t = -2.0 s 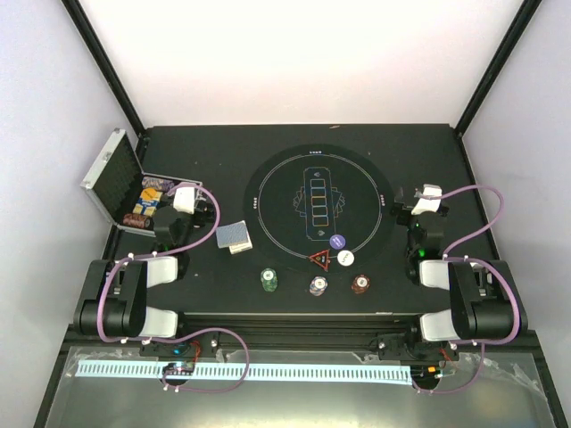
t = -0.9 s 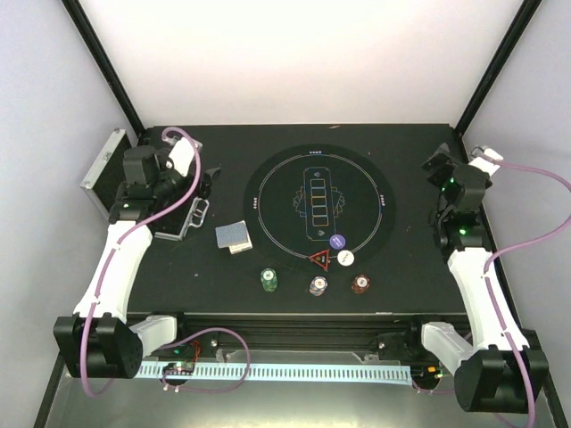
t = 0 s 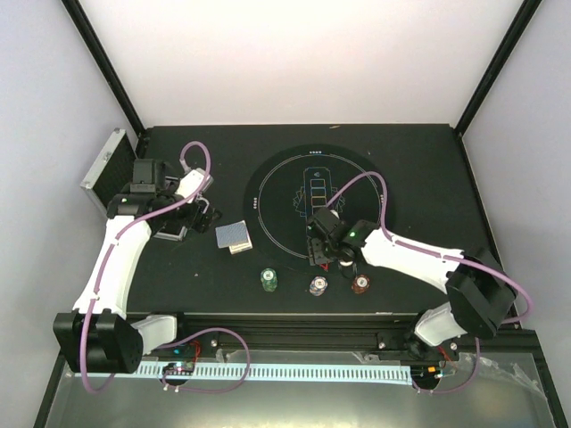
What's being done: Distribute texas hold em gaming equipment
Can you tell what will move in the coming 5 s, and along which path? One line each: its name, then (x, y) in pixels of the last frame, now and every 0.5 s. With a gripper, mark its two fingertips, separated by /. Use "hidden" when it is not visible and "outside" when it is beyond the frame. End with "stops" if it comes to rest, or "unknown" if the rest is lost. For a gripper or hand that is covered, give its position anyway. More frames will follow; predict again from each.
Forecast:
red triangular all-in marker: (320, 259) hidden hidden hidden hidden (267, 203) stops
left gripper: (211, 208)/(219, 216) (212, 204)/(220, 211) (211, 202)/(219, 210) (202, 198)/(212, 207) (196, 197)/(206, 208) stops
right gripper: (313, 262)/(329, 259) (315, 268)/(330, 261) (314, 265)/(328, 258) (283, 239)/(297, 232) (263, 211)/(276, 204) (289, 226)/(303, 219) (329, 248)/(346, 243) (328, 243)/(343, 239) (323, 234)/(337, 230) (313, 199)/(327, 196) (307, 177)/(322, 176)

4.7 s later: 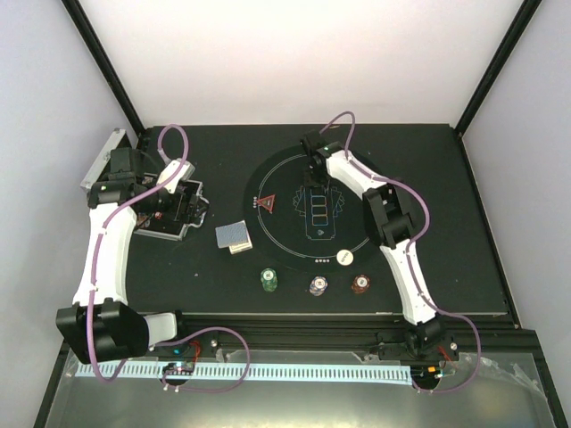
white dealer button: (345, 258) (345, 258) hidden hidden hidden hidden (368, 259) hidden hidden hidden hidden
left gripper: (196, 201)/(205, 211) (196, 201)/(205, 211) (196, 204)/(205, 215) (196, 208)/(205, 218) stops
right gripper: (308, 180)/(322, 178) (307, 175)/(321, 173) (315, 204)/(331, 200) (324, 234)/(341, 228) (333, 264)/(351, 256) (346, 255)/(361, 251) (351, 248)/(366, 245) (352, 253)/(368, 249) (356, 266)/(375, 259) (357, 259)/(373, 254) (353, 249)/(369, 246)

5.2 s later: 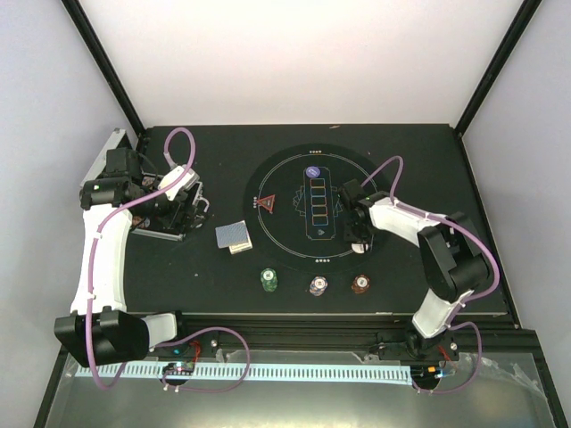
left gripper: (194, 210)/(203, 219) (192, 210)/(199, 220) (186, 209)/(193, 220) (186, 208)/(192, 218) (185, 207)/(191, 217) (184, 205)/(190, 216) stops
right gripper: (351, 243)/(367, 241) (315, 250)/(333, 245) (253, 288)/(272, 276) (259, 288)/(275, 275) (261, 286)/(275, 274) (261, 284)/(275, 273) (262, 283)/(275, 272) (260, 278)/(272, 268) (274, 218)/(286, 210) (272, 213)/(286, 206) (271, 212)/(285, 205)

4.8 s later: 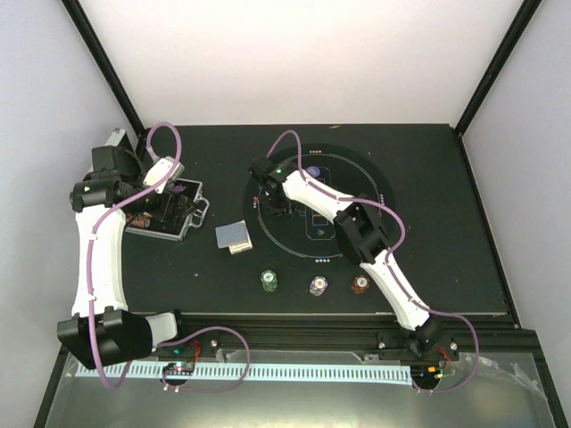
right gripper: (271, 212)/(285, 205) (271, 210)/(285, 204) (270, 211)/(286, 204) (267, 232)/(283, 223) (257, 279)/(273, 268) (259, 285)/(274, 273) (260, 285)/(276, 274) (261, 285)/(275, 274) (261, 285)/(275, 274) (262, 285)/(275, 274) (264, 268)/(277, 259)

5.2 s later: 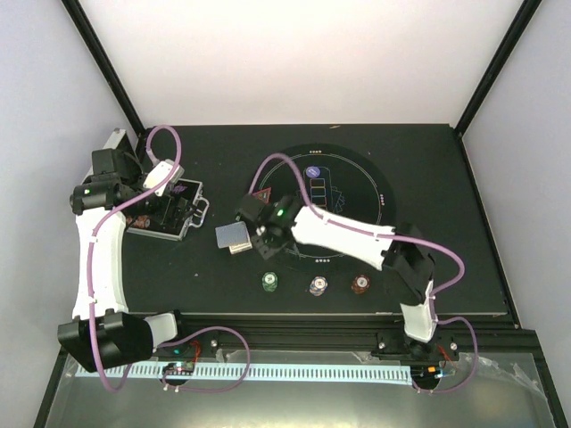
right gripper: (266, 256)/(278, 247) (314, 179)/(328, 176) (319, 178)/(334, 176) (318, 175)/(334, 173) (315, 171)/(334, 169) (265, 268)/(281, 258) (256, 291)/(273, 279) (259, 290)/(274, 278) (262, 289)/(276, 277) stops

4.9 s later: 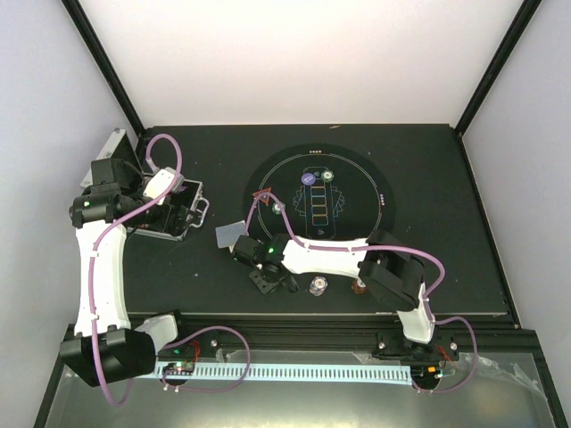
right gripper: (264, 288)/(277, 277) (266, 282)/(278, 271) (308, 262)/(321, 254) (329, 249)/(343, 244) (330, 247)/(346, 241) (317, 250)/(334, 244) (291, 267)/(308, 259) (286, 287)/(304, 277) (292, 294)/(310, 283) (304, 299)/(321, 287) (309, 298)/(325, 287)

